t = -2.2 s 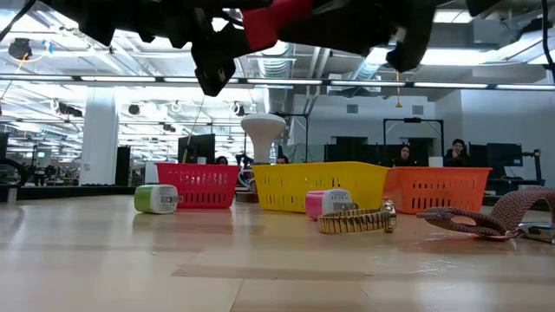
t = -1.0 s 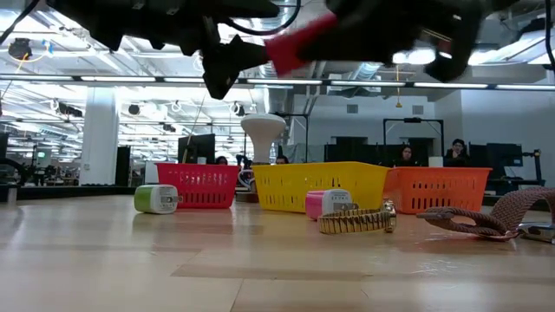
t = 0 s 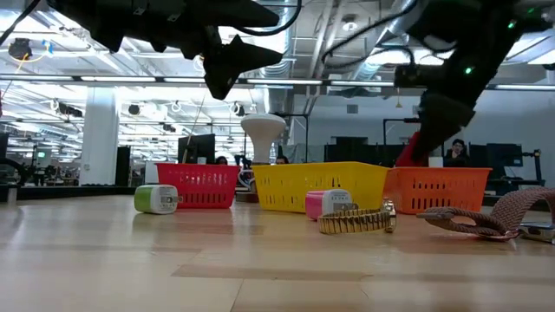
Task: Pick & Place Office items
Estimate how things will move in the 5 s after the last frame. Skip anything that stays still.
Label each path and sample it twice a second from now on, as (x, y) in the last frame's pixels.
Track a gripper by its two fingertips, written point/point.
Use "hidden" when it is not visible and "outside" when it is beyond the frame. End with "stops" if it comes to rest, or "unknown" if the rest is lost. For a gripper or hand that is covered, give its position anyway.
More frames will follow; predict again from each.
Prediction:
watch with pink braided strap: (498, 216) (498, 216) (498, 216) (498, 216) (498, 216) (498, 216) (499, 216) (502, 201) (411, 151) (346, 124) (301, 111)
robot's left gripper: (281, 56)/(276, 23) (279, 61)/(274, 29) (278, 60)/(274, 31) (278, 60)/(274, 32) (278, 59)/(274, 33) (278, 59)/(274, 33) (278, 59)/(274, 33) (278, 59)/(274, 33) (279, 58)/(273, 34) (282, 75)/(278, 44) (283, 93)/(289, 67)
robot's right gripper: (412, 159)/(413, 158) (409, 180)/(411, 174) (392, 117)/(390, 123) (493, 113)/(463, 129) outside/(507, 192) (553, 184)/(500, 188) outside/(515, 210) (524, 210)/(522, 210) (411, 144)/(410, 144) (310, 110)/(310, 110) (282, 100)/(282, 100)

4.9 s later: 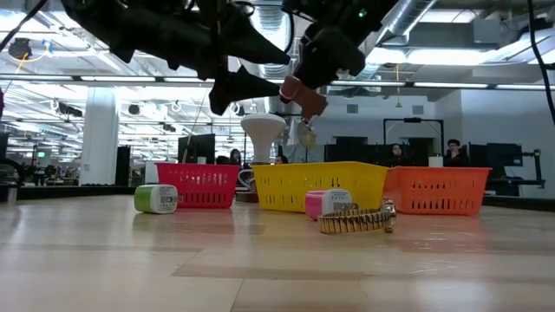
watch with pink braided strap: (304, 109) (293, 117) (286, 114) (287, 110) (286, 112) (265, 113) (209, 97) (198, 139) (196, 149) hidden hidden
robot's left gripper: (283, 91)/(289, 63) (276, 113)/(285, 91) (277, 111)/(283, 94) (279, 106)/(281, 100) (280, 102)/(280, 102) (267, 99)/(268, 98) (215, 71)/(215, 70) (195, 136)/(196, 135) (192, 138)/(198, 133) (191, 132)/(194, 124) (161, 133)/(145, 126)
robot's right gripper: (281, 99)/(281, 99) (287, 100)/(287, 100) (277, 92)/(277, 92) (277, 93)/(278, 92) (283, 101)/(284, 100) (289, 105)/(290, 101) (295, 106)/(294, 102) (297, 101)/(294, 101) (302, 88)/(299, 93) (319, 69)/(316, 86) (328, 83)/(327, 99)

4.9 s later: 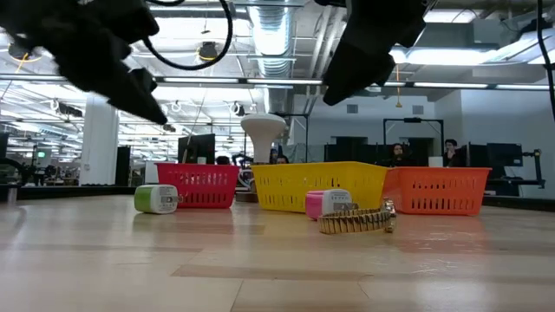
green and white charger: (157, 199) (155, 199) (153, 199) (229, 122) (277, 90) (275, 130) hidden hidden hidden hidden hidden
robot's left gripper: (167, 122)/(155, 113) (179, 178)/(157, 186) (166, 208)/(143, 215) (219, 154)/(209, 153) (293, 93)/(292, 88) (290, 147)/(291, 146) (292, 136)/(292, 133) (292, 136)/(292, 132) (292, 135)/(293, 132) (290, 120)/(282, 111) (273, 98)/(254, 83)
robot's right gripper: (330, 84)/(329, 101) (326, 80)/(325, 97) (326, 80)/(325, 98) (325, 81)/(324, 98) (375, 102)/(367, 114) (370, 107)/(364, 113) (358, 94)/(356, 109) (338, 127)/(346, 141) (338, 139)/(351, 152) (363, 146)/(370, 160) (417, 144)/(416, 160)

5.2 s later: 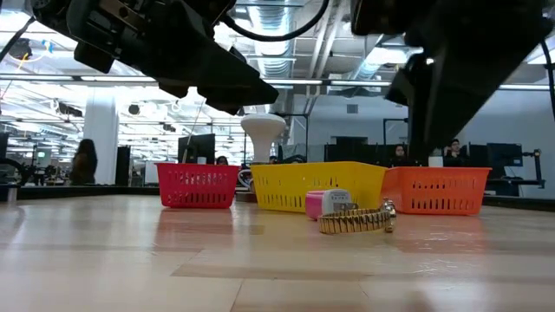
gold watch: (357, 219) (357, 219) (354, 220) (352, 220) (356, 159) (335, 72) (314, 39) (301, 42) (301, 43) (302, 42) (290, 57)
robot's left gripper: (273, 96)/(254, 81) (273, 96)/(255, 82) (273, 96)/(255, 82) (273, 96)/(255, 82) (279, 84)/(261, 68) (297, 36)/(265, 16) (300, 18)/(274, 5) (294, 19)/(280, 13) (290, 19)/(284, 16) (290, 17)/(285, 14) (289, 22)/(285, 20)
robot's right gripper: (432, 145)/(417, 156) (388, 209)/(362, 209) (363, 196)/(345, 194) (370, 236)/(359, 231) (365, 178)/(364, 178) (315, 31)/(315, 32) (291, 7)/(290, 8) (295, 18)/(294, 19) (299, 22)/(299, 23) (302, 20)/(302, 21) (315, 16)/(302, 35)

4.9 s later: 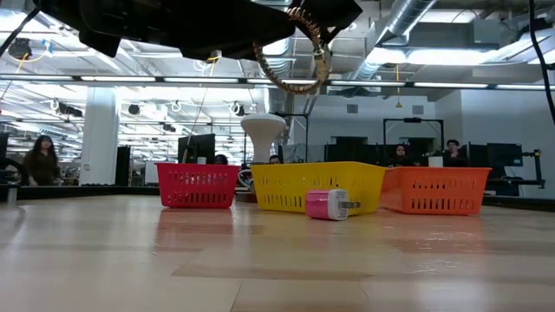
gold watch: (291, 52) (285, 78) (252, 87) hidden hidden hidden hidden hidden hidden hidden hidden
yellow plastic basket: (318, 187) (318, 187) (318, 187) (318, 187) (318, 187) (318, 187) (318, 187) (316, 187) (308, 187) stops
robot's left gripper: (289, 21)/(284, 19) (289, 46)/(285, 45) (260, 53)/(258, 52) (231, 127)/(231, 127) (224, 140)/(225, 140) (224, 139)/(226, 138) stops
robot's right gripper: (308, 13)/(298, 28) (386, 54)/(370, 69) (419, 22)/(407, 27) (386, 87)/(383, 90) (357, 144)/(359, 143) (344, 104)/(345, 106) (365, 97)/(362, 110) (358, 175)/(357, 180) (342, 189)/(346, 189) (330, 176)/(333, 183) (316, 185)/(322, 190)

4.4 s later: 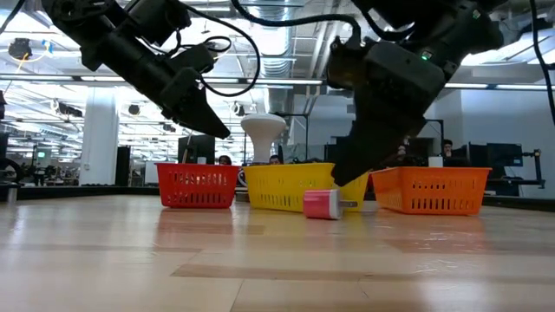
pink and white charger: (324, 205) (324, 205) (324, 205) (324, 205) (308, 174) (286, 141) hidden hidden hidden hidden hidden
robot's left gripper: (226, 136)/(229, 135) (227, 136)/(229, 135) (227, 136)/(229, 135) (227, 136)/(229, 135) (227, 136)/(229, 135) (227, 135)/(230, 134) (227, 135)/(230, 134) (227, 135)/(230, 134) (227, 135)/(230, 134) (221, 49)/(220, 41) (184, 22)/(181, 17)
robot's right gripper: (334, 176)/(337, 183) (314, 180)/(320, 186) (320, 210)/(324, 211) (316, 207)/(320, 208) (318, 194)/(317, 200) (281, 119)/(282, 122) (288, 179)/(295, 177) (302, 178)/(308, 173) (313, 154)/(318, 150) (328, 54)/(327, 56) (401, 43)/(396, 52)

